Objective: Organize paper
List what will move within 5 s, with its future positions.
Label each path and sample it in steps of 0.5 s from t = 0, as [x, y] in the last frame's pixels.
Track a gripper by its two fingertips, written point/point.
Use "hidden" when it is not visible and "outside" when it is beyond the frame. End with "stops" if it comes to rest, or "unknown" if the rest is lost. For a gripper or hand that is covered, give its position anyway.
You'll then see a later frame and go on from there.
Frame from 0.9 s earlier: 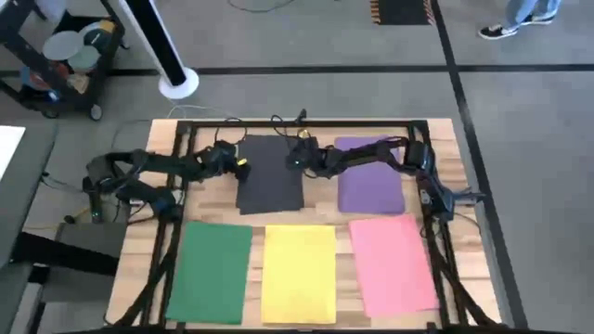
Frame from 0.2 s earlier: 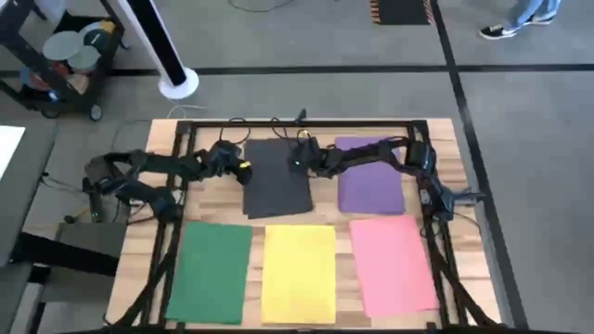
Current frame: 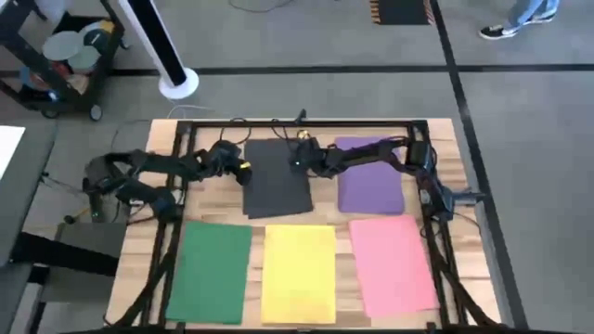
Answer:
robot's left gripper: [243, 162]/[243, 162] [248, 162]/[248, 162] [247, 186]/[247, 186] [233, 205]/[233, 205] [232, 210]/[232, 210] [229, 206]/[229, 206] [232, 211]/[232, 211] [234, 188]/[234, 188] [231, 176]/[231, 176] stops
robot's right gripper: [309, 153]/[309, 153] [293, 163]/[293, 163] [286, 212]/[286, 212] [321, 221]/[321, 221] [355, 217]/[355, 217] [377, 209]/[377, 209] [386, 209]/[386, 209] [381, 196]/[381, 196] [374, 182]/[374, 182] stops

